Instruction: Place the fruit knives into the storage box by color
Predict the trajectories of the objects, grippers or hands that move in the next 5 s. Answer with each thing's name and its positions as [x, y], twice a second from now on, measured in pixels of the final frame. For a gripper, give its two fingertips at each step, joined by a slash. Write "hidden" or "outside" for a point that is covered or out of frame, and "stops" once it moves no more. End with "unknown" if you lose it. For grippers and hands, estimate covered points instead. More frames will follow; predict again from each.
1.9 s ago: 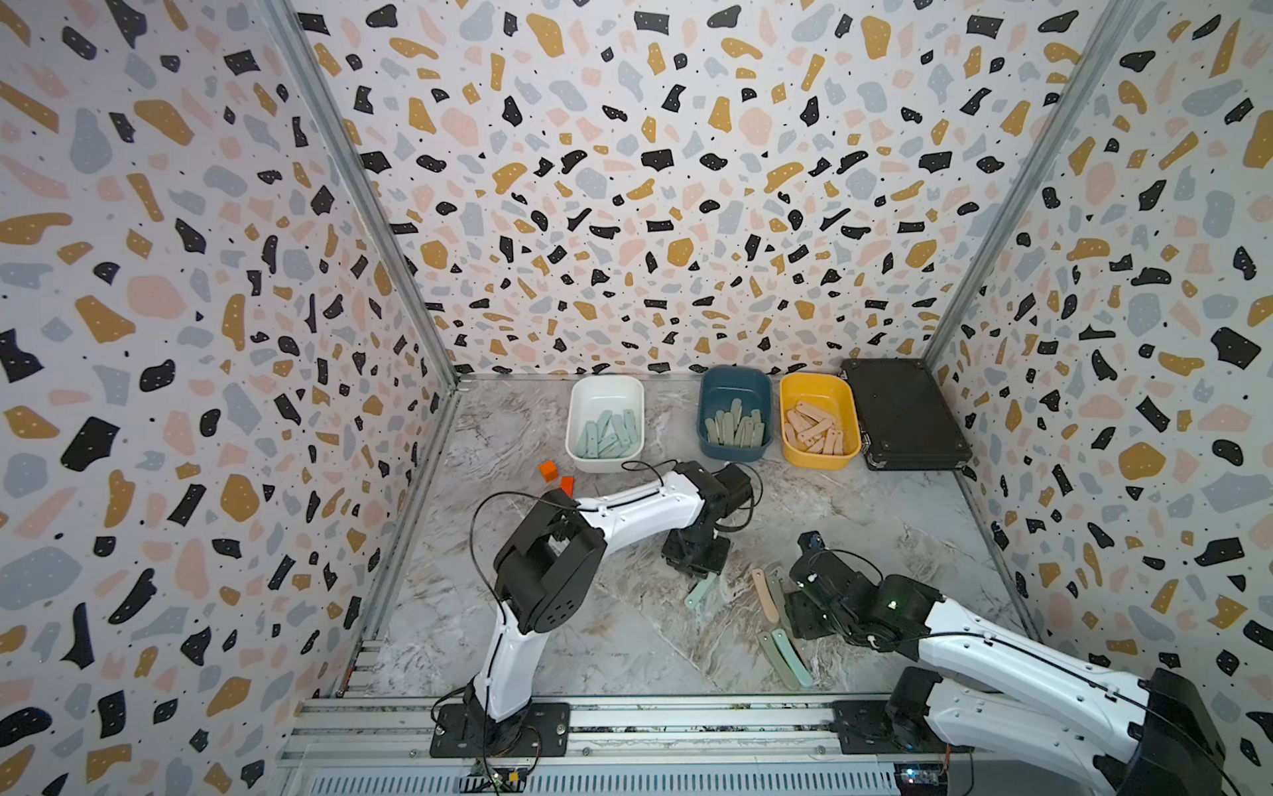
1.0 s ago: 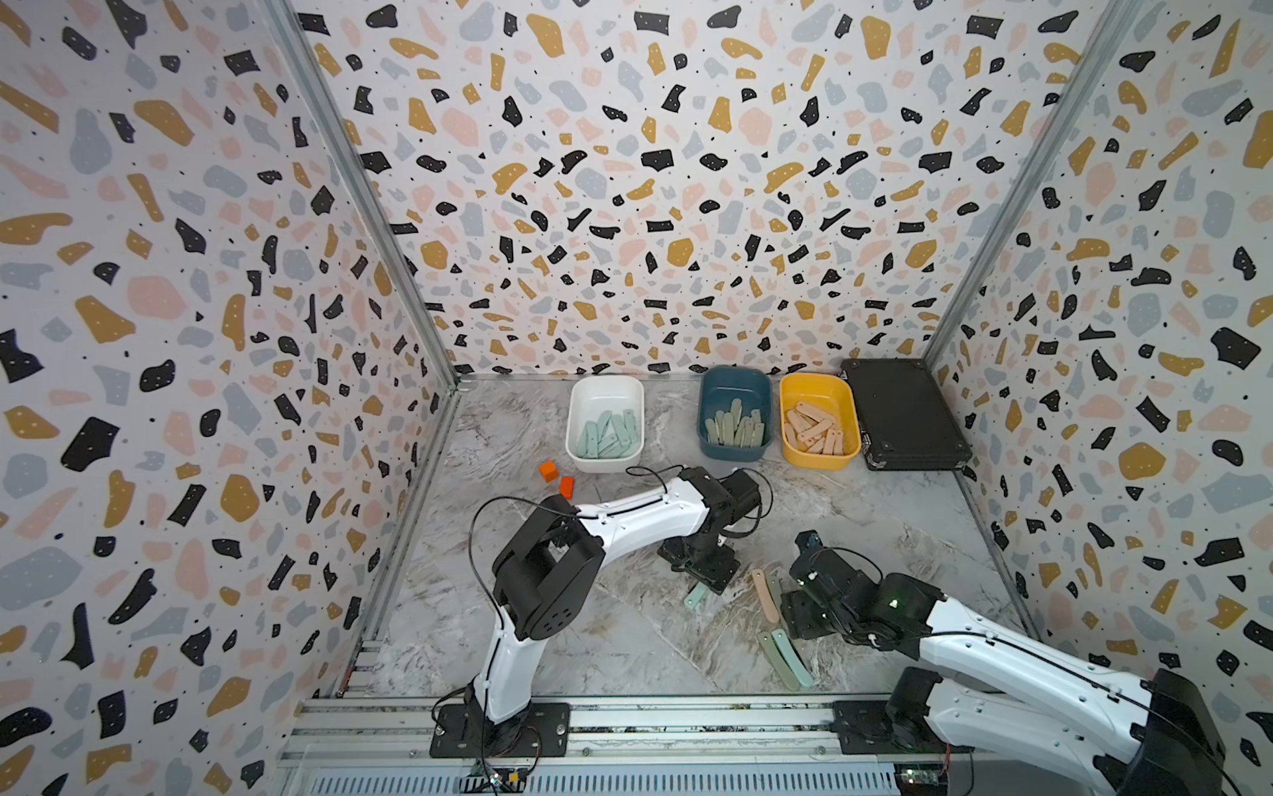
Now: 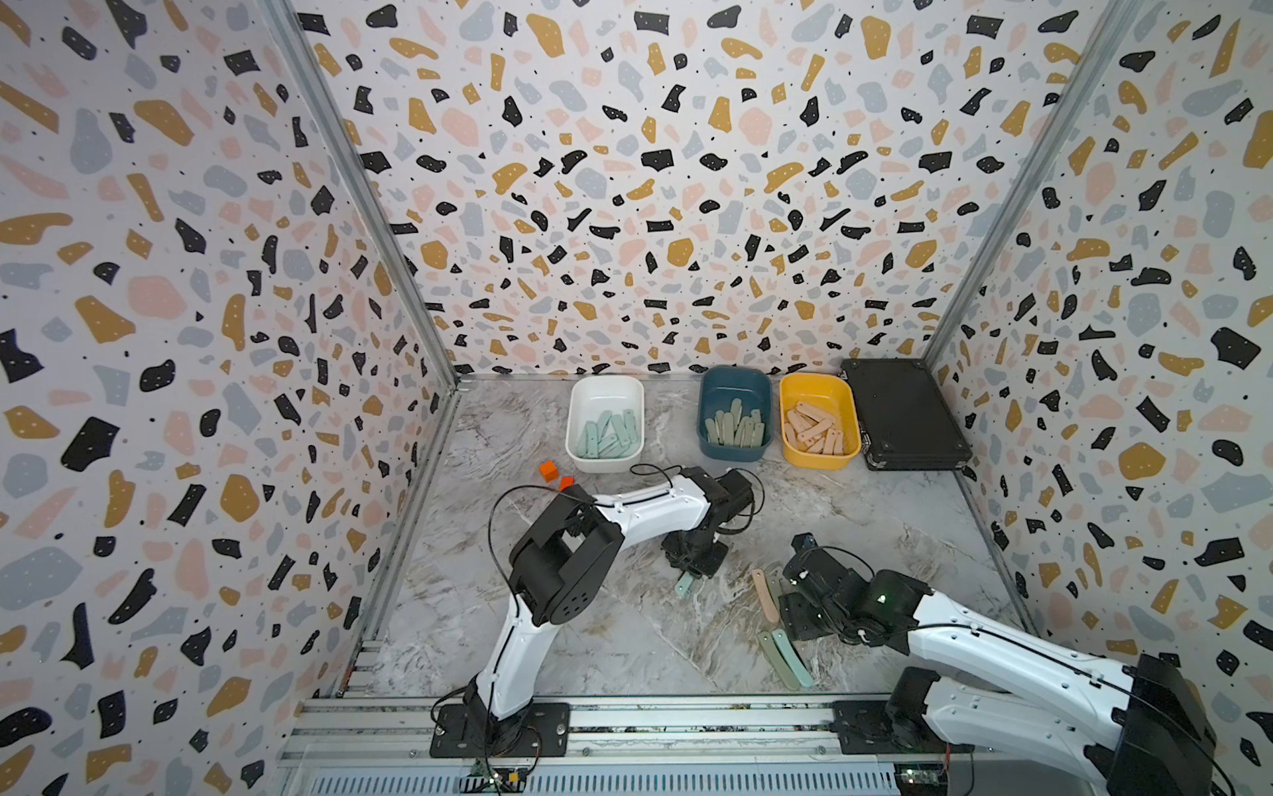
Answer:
mint green fruit knife: [686, 579] [662, 499] hidden hidden hidden hidden hidden hidden hidden [607, 430] [607, 430]
olive green fruit knife: [778, 663] [778, 663] [778, 663] hidden hidden hidden [748, 432] stops
left gripper: [684, 571]/[698, 577] [648, 482]/[662, 483] [607, 440]/[625, 440] [618, 471]/[646, 473] [621, 498]/[657, 499] [624, 504]/[661, 504] [629, 499]/[666, 499] [637, 524]/[674, 524] [645, 548]/[682, 548] [650, 566]/[687, 566] [650, 569]/[688, 569]
right gripper: [782, 611]/[792, 637] [778, 616]/[789, 640] [776, 633]/[790, 655] [767, 656]/[784, 676] [759, 665]/[773, 681] [750, 577]/[763, 586] [740, 432]/[754, 432] [751, 490]/[764, 498] [761, 548]/[774, 565] [763, 588]/[777, 607] [755, 596]/[770, 607]

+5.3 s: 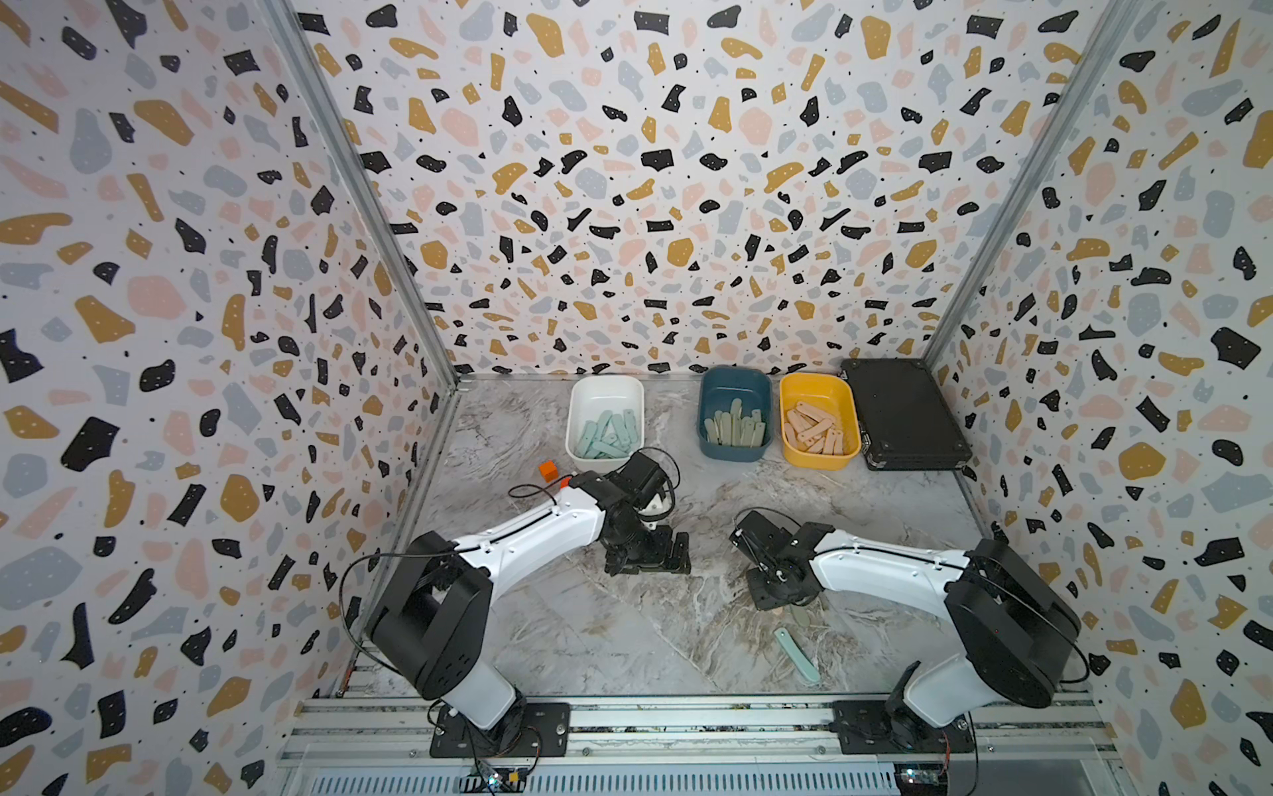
left gripper: [650, 569]/[688, 569] [650, 569]/[688, 569] [656, 555]/[694, 555] [662, 541]/[700, 541] [674, 548]/[713, 549] [692, 556]/[730, 558] [708, 557]/[746, 560] [724, 560]/[764, 565] [763, 577]/[797, 585] [784, 600]/[802, 610] [775, 577]/[788, 583]
right gripper: [754, 597]/[768, 605] [759, 597]/[771, 603] [784, 527]/[796, 531] [799, 449]/[811, 451] [815, 445]/[824, 457] [817, 523]/[827, 542] [804, 593]/[817, 612] [797, 593]/[812, 607] [822, 567]/[837, 583] [840, 566]/[857, 582] [834, 562]/[852, 580]

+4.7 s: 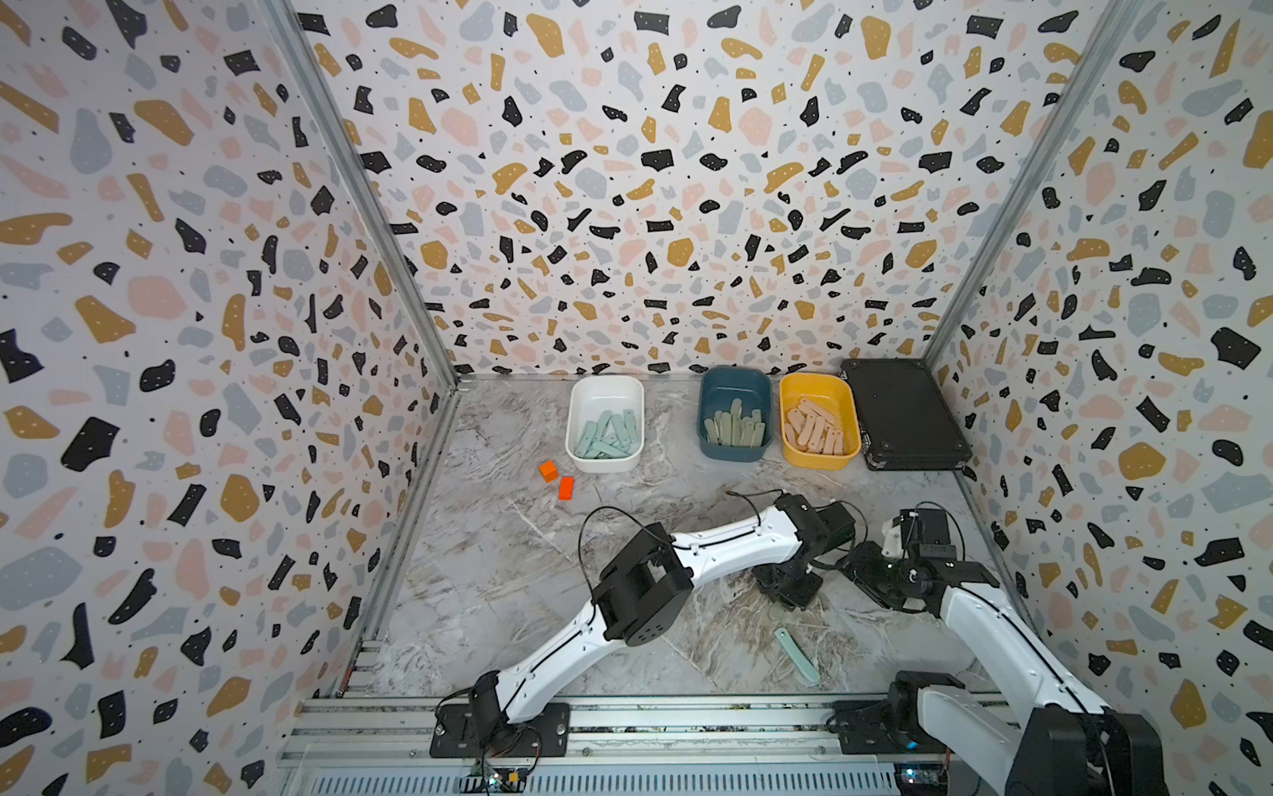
mint green fruit knife: [796, 655] [796, 655] [796, 655] [796, 655] [796, 655] [796, 655] hidden hidden [740, 577] [733, 562] [692, 505]
left gripper: [786, 599]/[800, 607] [766, 557]/[779, 561] [738, 460]/[751, 462] [728, 433]/[744, 435] [725, 438]/[745, 437] [742, 450]/[761, 445] [734, 488]/[752, 481] [727, 524]/[745, 515] [725, 552]/[742, 542] [725, 554]/[738, 547] [682, 495]/[692, 489]
right gripper: [837, 563]/[855, 581] [830, 561]/[848, 579] [814, 577]/[834, 594] [800, 599]/[819, 615] [800, 620]/[816, 637] [795, 643]/[807, 663] [779, 638]/[790, 656] [760, 624]/[770, 638] [738, 589]/[748, 599] [730, 578]/[743, 592] [723, 574]/[743, 598]

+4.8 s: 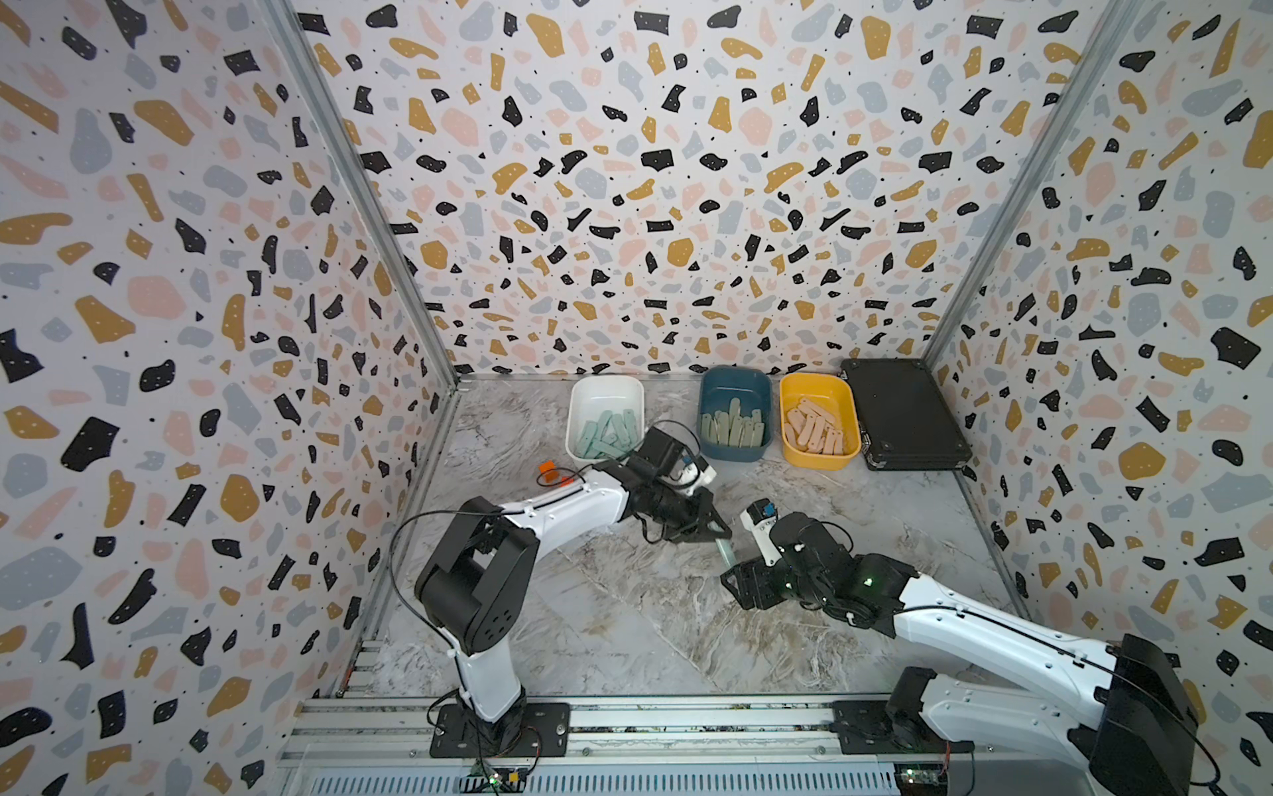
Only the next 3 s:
mint green fruit knife: [726, 551] [641, 436] [613, 404] stops
left gripper: [718, 539]/[728, 533] [627, 429]/[637, 421] [600, 383]/[614, 370] [586, 415]/[604, 404] [546, 501]/[565, 497] [529, 523]/[549, 519] [524, 519]/[544, 515]
right gripper: [722, 579]/[742, 603] [725, 567]/[743, 591] [741, 546]/[756, 573] [778, 523]/[795, 544] [824, 510]/[846, 516] [837, 507]/[859, 513] [838, 505]/[860, 511]

